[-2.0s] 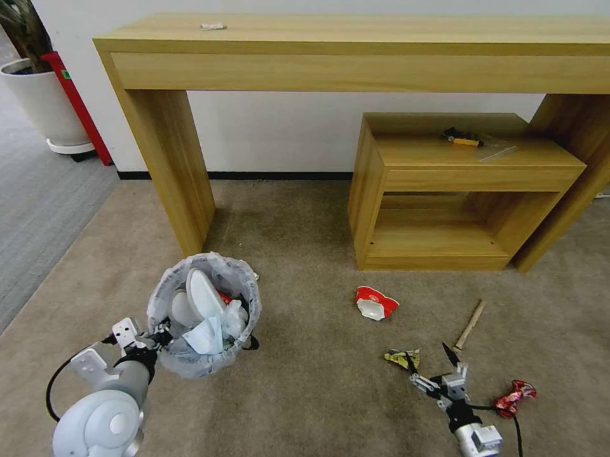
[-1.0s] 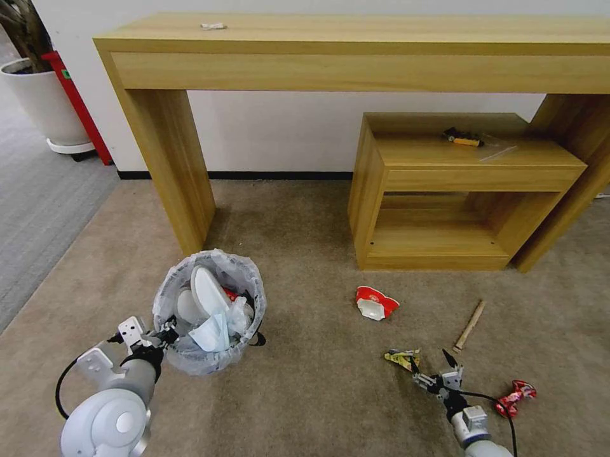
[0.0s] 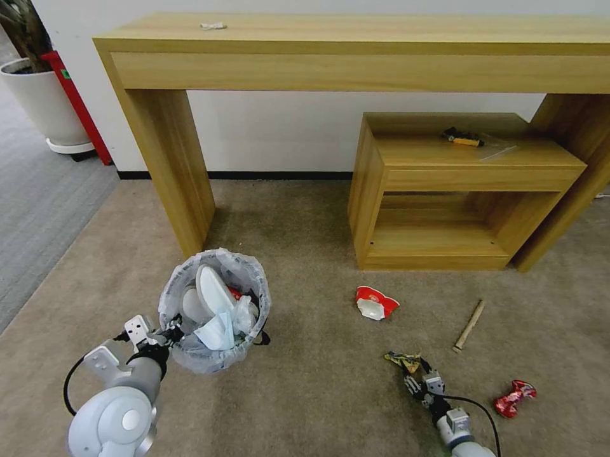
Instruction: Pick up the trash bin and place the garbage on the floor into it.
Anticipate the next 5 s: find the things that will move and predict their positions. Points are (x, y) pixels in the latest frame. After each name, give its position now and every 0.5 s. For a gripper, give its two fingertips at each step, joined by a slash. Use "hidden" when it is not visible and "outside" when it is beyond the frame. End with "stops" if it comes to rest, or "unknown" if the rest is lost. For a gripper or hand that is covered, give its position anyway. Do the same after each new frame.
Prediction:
trash bin with plastic liner: (214, 311) (216, 311) (218, 314) (214, 318) (216, 323) (224, 326) (226, 323) (224, 323) (225, 326) (225, 330) (214, 331)
yellow snack wrapper: (403, 361) (396, 358) (396, 352) (380, 321) (350, 287) (312, 280) (274, 293) (257, 303) (255, 308) (253, 312) (243, 313)
robot's left gripper: (181, 316)/(182, 316) (182, 317)/(183, 316) (184, 319)/(185, 319) (179, 322)/(179, 322) (180, 328)/(180, 327) (190, 330)/(191, 330) (192, 327)/(192, 327) (188, 326)/(188, 326) (190, 329)/(190, 328) (191, 334)/(191, 334) (177, 335)/(177, 334)
robot's right gripper: (420, 358)/(402, 363) (411, 361)/(407, 362) (408, 357)/(408, 357) (394, 325)/(394, 325) (364, 284)/(364, 284) (330, 280)/(330, 280) (281, 292)/(280, 292) (273, 304)/(273, 305) (276, 298)/(259, 317) (300, 275)/(268, 301) (369, 259)/(333, 267)

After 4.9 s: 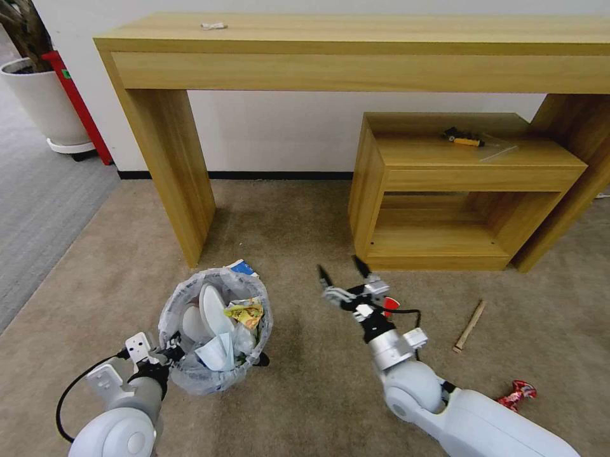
trash bin with plastic liner: (215, 331) (210, 329) (207, 327) (205, 326) (198, 326) (176, 332) (169, 334) (173, 332) (173, 332) (180, 332) (183, 332)
yellow snack wrapper: (244, 313) (239, 311) (236, 309) (234, 306) (227, 306) (206, 312) (200, 313) (203, 311) (203, 311) (208, 311) (211, 309)
crushed red can: (515, 398) (515, 398) (498, 398) (478, 397) (461, 397) stops
flattened blue paper cup: (240, 273) (240, 273) (229, 273) (214, 273) (203, 273) stops
robot's left gripper: (180, 334)/(180, 334) (173, 333)/(173, 333) (173, 331)/(173, 331) (172, 330)/(172, 330) (166, 331)/(166, 330) (147, 336)/(147, 336) (129, 343)/(129, 343) (136, 337)/(136, 337) (138, 338)/(138, 338) (144, 339)/(144, 339) (148, 338)/(148, 338)
robot's right gripper: (353, 258)/(318, 268) (406, 279)/(368, 286) (405, 294)/(369, 304) (404, 301)/(367, 312) (437, 355)/(401, 356) (470, 383)/(431, 377) (479, 387)/(438, 378) (496, 425)/(453, 408) (488, 413)/(450, 395) (499, 406)/(464, 390) (482, 406)/(450, 388)

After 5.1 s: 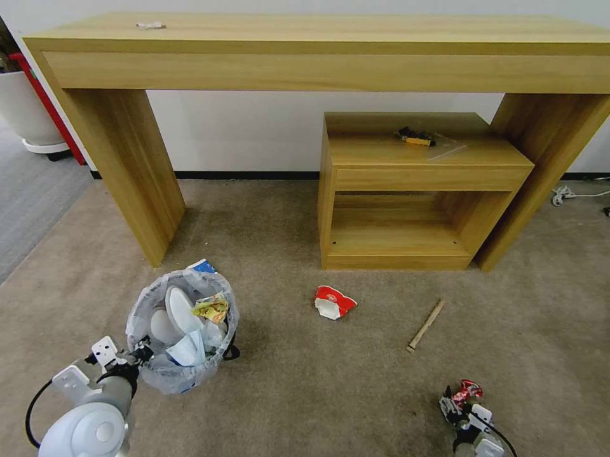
trash bin with plastic liner: (183, 331) (184, 330) (189, 332) (195, 333) (202, 333) (208, 333) (213, 330) (213, 329) (213, 328) (215, 329) (215, 333)
yellow snack wrapper: (212, 308) (213, 307) (217, 308) (223, 310) (230, 312) (235, 313) (239, 311) (240, 308) (241, 305) (244, 308) (242, 315)
crushed red can: (461, 397) (461, 397) (457, 367) (403, 320) (350, 274) (296, 239) (246, 256) (209, 294) (205, 312) (218, 329) (222, 333)
robot's left gripper: (149, 338)/(149, 338) (151, 337)/(151, 337) (156, 338)/(156, 338) (162, 340)/(162, 340) (170, 339)/(170, 339) (174, 338)/(174, 338) (179, 335)/(180, 335) stops
robot's right gripper: (480, 406)/(449, 388) (470, 400)/(452, 390) (461, 368)/(455, 366) (431, 296)/(426, 296) (370, 248)/(365, 249) (302, 236)/(297, 238) (254, 252)/(250, 255) (201, 294)/(197, 298) (214, 311)/(210, 315) (229, 304)/(210, 323) (259, 225)/(219, 241)

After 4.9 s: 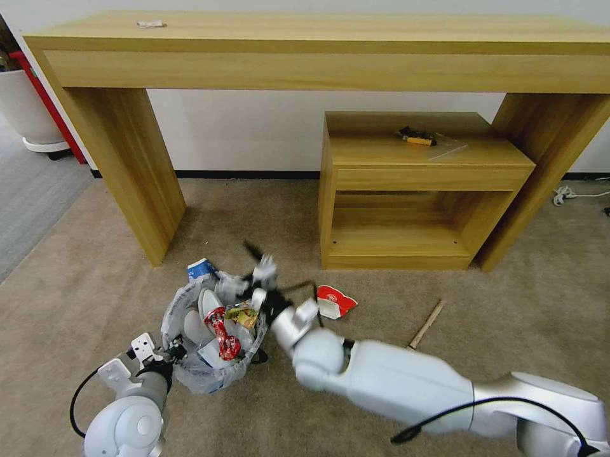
trash bin with plastic liner: (215, 333) (213, 332) (212, 331) (212, 328) (200, 324) (199, 323) (197, 323) (196, 324) (190, 322) stops
yellow snack wrapper: (242, 315) (240, 313) (240, 311) (240, 308) (229, 303) (228, 302) (227, 301) (226, 302) stops
crushed red can: (222, 333) (220, 333) (221, 332) (221, 329) (209, 325) (208, 324) (207, 323) (206, 324) stops
flattened blue paper cup: (203, 273) (203, 273) (203, 273) (203, 273) (208, 273) (219, 273) (230, 273) (249, 274) (273, 275) (294, 275) (311, 275)
robot's left gripper: (182, 337)/(182, 337) (177, 338)/(177, 337) (180, 336)/(180, 336) (180, 334)/(180, 334) (164, 329)/(164, 329) (166, 330)/(167, 330) (164, 328)/(164, 328) (163, 329)/(163, 329) stops
robot's right gripper: (239, 265)/(202, 288) (361, 214)/(323, 218) (440, 244)/(399, 247) (438, 246)/(396, 250) (431, 252)/(391, 256) (427, 252)/(391, 256) (424, 253)/(387, 257) (420, 255)/(384, 260) (419, 256)/(382, 262) stops

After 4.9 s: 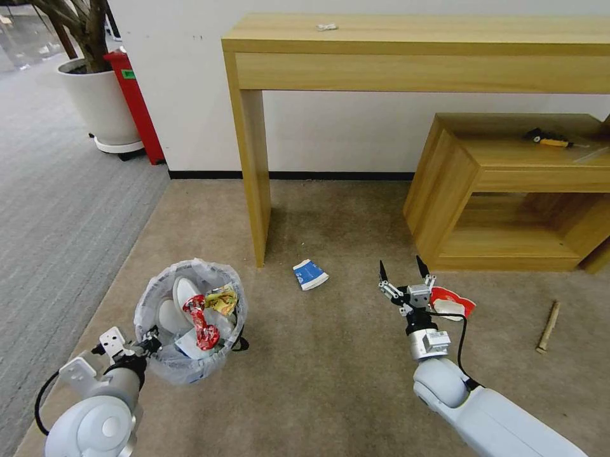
trash bin with plastic liner: (191, 322) (194, 323) (196, 324) (199, 324) (198, 323) (200, 326) (202, 329) (202, 333) (199, 335) (196, 338) (195, 340)
yellow snack wrapper: (221, 300) (223, 301) (225, 302) (227, 302) (227, 301) (229, 304) (231, 307) (232, 311) (229, 312) (226, 315) (225, 317)
crushed red can: (201, 322) (203, 324) (205, 325) (208, 325) (208, 324) (210, 327) (212, 330) (213, 334) (210, 335) (207, 338) (206, 340)
flattened blue paper cup: (310, 275) (314, 276) (314, 281) (317, 310) (317, 320) stops
robot's left gripper: (158, 328)/(158, 328) (159, 329)/(160, 329) (163, 330)/(163, 330) (165, 330)/(165, 330) (167, 329)/(167, 329) (165, 327)/(165, 327) (164, 334)/(165, 334) (169, 339)/(169, 339) (170, 343)/(170, 343) (163, 346)/(163, 346) (161, 349)/(161, 349)
robot's right gripper: (417, 258)/(381, 264) (419, 260)/(379, 265) (428, 261)/(392, 265) (426, 261)/(389, 265) (405, 282)/(367, 292) (394, 316)/(360, 326) (389, 331)/(357, 333) (371, 331)/(348, 324) (364, 338)/(341, 326) (342, 334)/(322, 321) (346, 341)/(327, 327)

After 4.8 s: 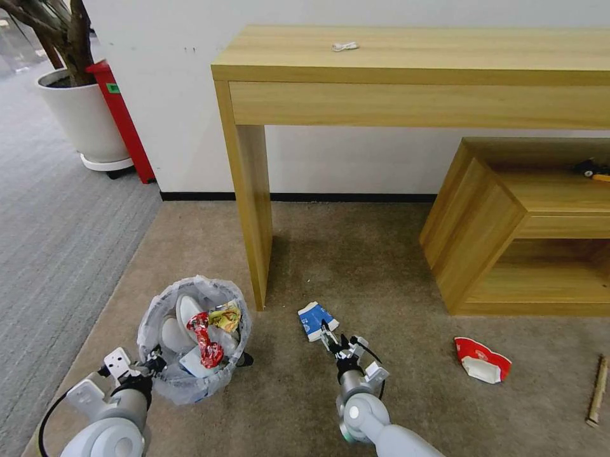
trash bin with plastic liner: (194, 340) (196, 339) (197, 339) (195, 339) (192, 340) (190, 340) (191, 340) (192, 343) (193, 351) (196, 354) (201, 350)
yellow snack wrapper: (224, 317) (226, 317) (228, 316) (226, 316) (225, 317) (223, 317) (224, 318) (226, 320) (226, 327) (227, 331) (231, 329)
crushed red can: (205, 340) (207, 339) (209, 339) (206, 340) (204, 341) (201, 342) (202, 342) (204, 345) (205, 351) (206, 354) (210, 350)
flattened blue paper cup: (317, 321) (317, 321) (317, 321) (316, 320) (315, 319) (314, 318) (312, 319) (314, 316) (323, 304) (315, 287) (272, 276)
robot's left gripper: (160, 348)/(161, 348) (163, 349)/(163, 349) (163, 347)/(163, 347) (159, 342)/(159, 341) (155, 342)/(155, 342) (152, 349)/(152, 349) (153, 349)/(153, 349) (154, 351)/(154, 351) (157, 358)/(157, 358) (160, 360)/(160, 360) (169, 356)/(169, 355)
robot's right gripper: (342, 336)/(324, 322) (347, 343)/(328, 330) (337, 336)/(320, 324) (333, 333)/(317, 322) (327, 328)/(312, 317) (319, 319)/(307, 311) (313, 319)/(310, 317) (317, 321)/(316, 321) (327, 310)/(327, 310) (331, 282)/(331, 282) (286, 246)/(286, 247)

